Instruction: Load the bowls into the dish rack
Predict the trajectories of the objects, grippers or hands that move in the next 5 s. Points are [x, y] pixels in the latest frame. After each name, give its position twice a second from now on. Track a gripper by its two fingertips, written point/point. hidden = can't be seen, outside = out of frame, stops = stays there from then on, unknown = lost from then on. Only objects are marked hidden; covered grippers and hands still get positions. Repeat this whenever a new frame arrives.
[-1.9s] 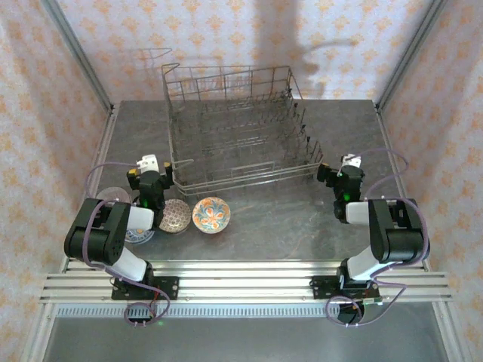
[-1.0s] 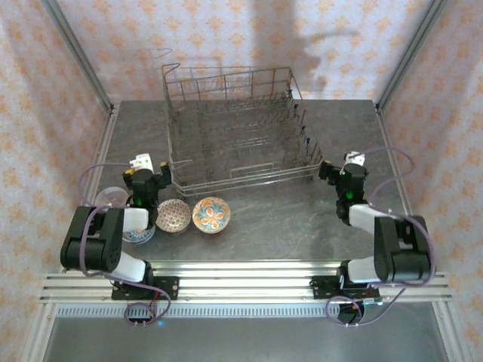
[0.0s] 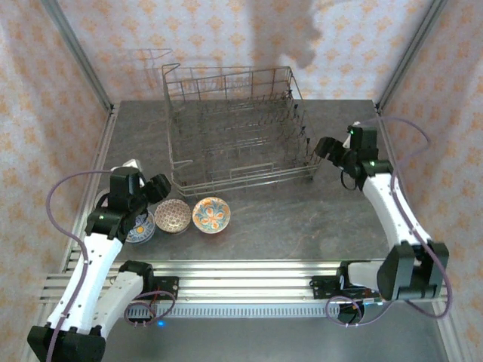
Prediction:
wire dish rack: [239, 131] [239, 131] [247, 131] [261, 132] [275, 134] [289, 136] stops
robot's left gripper: [148, 189]/[164, 181] [161, 204]/[175, 196] [171, 200]/[187, 193] [183, 185]/[201, 181] [202, 175]/[220, 173] [190, 181]/[209, 180] [189, 200]/[205, 203] [193, 206]/[206, 209] [197, 205]/[205, 207] [202, 208]/[206, 208] [201, 207]/[208, 206]
robot's right gripper: [322, 147]/[342, 157] [310, 141]/[324, 146] [318, 155]/[322, 156] [336, 169]/[340, 170] [359, 176]/[367, 180] [356, 156]/[374, 165] [332, 162]/[350, 169] [333, 165]/[351, 172] stops

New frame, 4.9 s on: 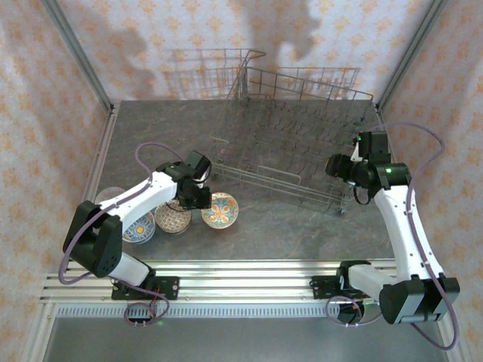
orange and teal floral bowl: [220, 210] [220, 210] [221, 210] [222, 209] [223, 208] [222, 208] [221, 207] [223, 203] [226, 197] [230, 184] [237, 176]
robot's left gripper: [202, 206]/[207, 206] [200, 208]/[208, 208] [202, 209]/[206, 209] [204, 208]/[206, 208] [206, 206]/[206, 206] [205, 207]/[205, 207] [204, 206]/[204, 206] [207, 203]/[207, 203] [209, 198]/[209, 198] [212, 186]/[212, 186] [218, 176]/[218, 176]
robot's right gripper: [332, 167]/[351, 173] [332, 167]/[351, 173] [332, 167]/[351, 173] [332, 169]/[351, 175] [331, 169]/[350, 175] [330, 169]/[348, 175] [328, 169]/[346, 175] [320, 167]/[337, 172] [296, 167]/[311, 169] [268, 174]/[282, 172] [255, 179]/[266, 178]

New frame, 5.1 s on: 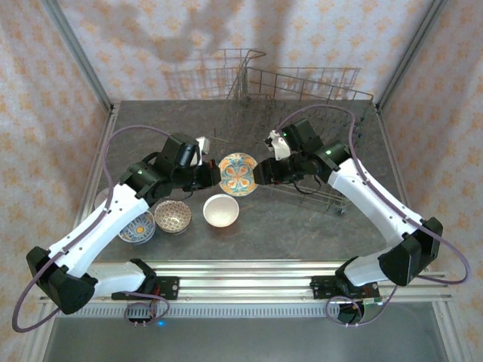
orange and teal floral bowl: [239, 174] [242, 174] [246, 171] [266, 144] [303, 130] [334, 136] [336, 141] [334, 132] [341, 135] [347, 137] [347, 136]
robot's left gripper: [220, 175]/[220, 175] [224, 175]/[225, 175] [224, 174]/[227, 174] [206, 154]/[224, 151] [194, 139]/[210, 134] [206, 126]/[221, 125] [216, 129]/[224, 130] [219, 132]/[222, 132] [220, 145]/[223, 144] [217, 142]/[235, 138] [190, 124]/[207, 118]
robot's right gripper: [255, 179]/[265, 178] [256, 175]/[261, 175] [261, 173]/[261, 173] [275, 149]/[275, 149] [336, 126]/[336, 126] [353, 141]/[353, 141] [353, 144]/[353, 144] [351, 131]/[351, 131] [356, 136]/[356, 136] [368, 131]/[368, 131] [358, 137]/[358, 137]

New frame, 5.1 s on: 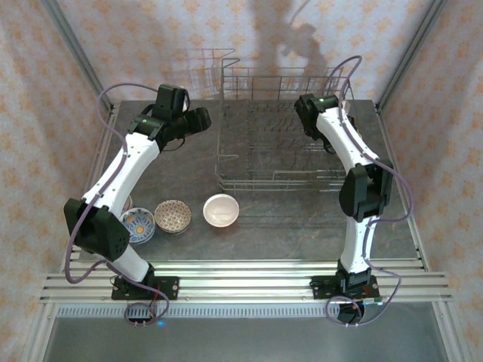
orange and teal floral bowl: [347, 136] [344, 137] [338, 142] [336, 149] [334, 154] hidden hidden hidden hidden hidden hidden
robot's left gripper: [188, 125]/[205, 119] [187, 128]/[205, 123] [182, 132]/[199, 126] [180, 140]/[197, 134] [183, 170]/[200, 166] [189, 191]/[204, 190] [195, 206]/[210, 206] [195, 205]/[209, 205] [192, 205]/[206, 205] [194, 203]/[208, 203] [198, 207]/[211, 207]
robot's right gripper: [356, 137]/[356, 137] [351, 134]/[351, 134] [335, 143]/[341, 140] [328, 149]/[344, 140] [329, 145]/[358, 137] [327, 158]/[359, 155] [325, 161]/[356, 159] [324, 164]/[355, 162] stops

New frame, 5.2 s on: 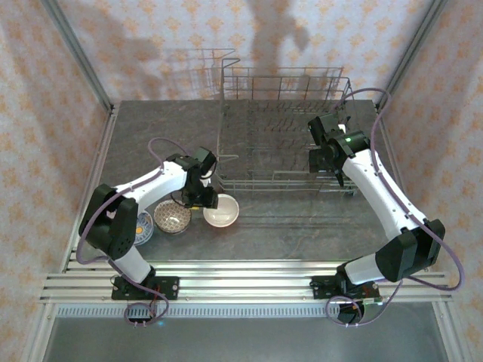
orange bowl with white interior: [221, 210] [221, 210] [221, 210] [223, 210] [223, 208] [210, 203] [200, 172] [217, 134] [254, 121] [266, 118] [272, 118]
robot's left gripper: [199, 207]/[212, 208] [201, 207]/[215, 207] [203, 208]/[214, 208] [206, 211]/[209, 211] [207, 210]/[207, 210] [194, 203]/[194, 203] [179, 175]/[179, 175] [193, 130]/[193, 130] [236, 117]/[236, 117] [246, 116]/[246, 116] [252, 116]/[252, 116]
robot's right gripper: [322, 164]/[352, 162] [321, 163]/[351, 161] [321, 163]/[351, 161] [321, 163]/[351, 161] [321, 163]/[352, 161] [316, 163]/[345, 161] [306, 147]/[329, 147] [291, 127]/[308, 127] [281, 123]/[294, 123] [280, 122]/[290, 123] [285, 122]/[289, 123]

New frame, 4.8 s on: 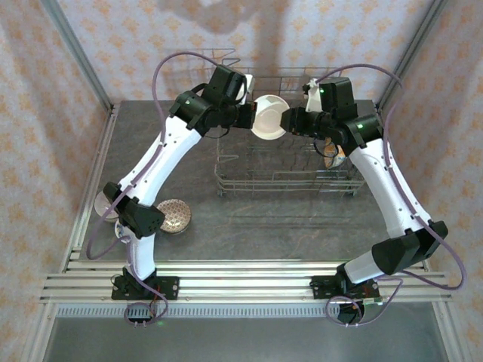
wire dish rack: [288, 134] [288, 134] [288, 134] [288, 134] [289, 134] [290, 134] [298, 135] stops
orange and teal floral bowl: [336, 155] [336, 155] [336, 155] [336, 155] [336, 154] [337, 154] hidden [349, 148] stops
orange bowl with white interior: [269, 117] [275, 121] [284, 121] [311, 119] [330, 119] [338, 120] [345, 122] [345, 128] [342, 131] [339, 133] [338, 139]
robot's left gripper: [251, 115]/[251, 116] [256, 119]/[256, 119] [249, 118]/[265, 120] [197, 117]/[215, 116] [189, 150]/[205, 147] [199, 166]/[213, 163] [214, 175]/[228, 173] [208, 170]/[223, 168] [195, 161]/[210, 158] [197, 163]/[212, 160] [196, 166]/[211, 163]
robot's right gripper: [282, 121]/[289, 122] [291, 125]/[292, 125] [302, 126]/[302, 126] [332, 121]/[332, 121] [344, 122]/[344, 122] [348, 122]/[348, 122] [351, 122]/[351, 122] [354, 127]/[354, 127] [347, 125]/[347, 125] [342, 130]/[342, 130] [339, 136]/[339, 136]

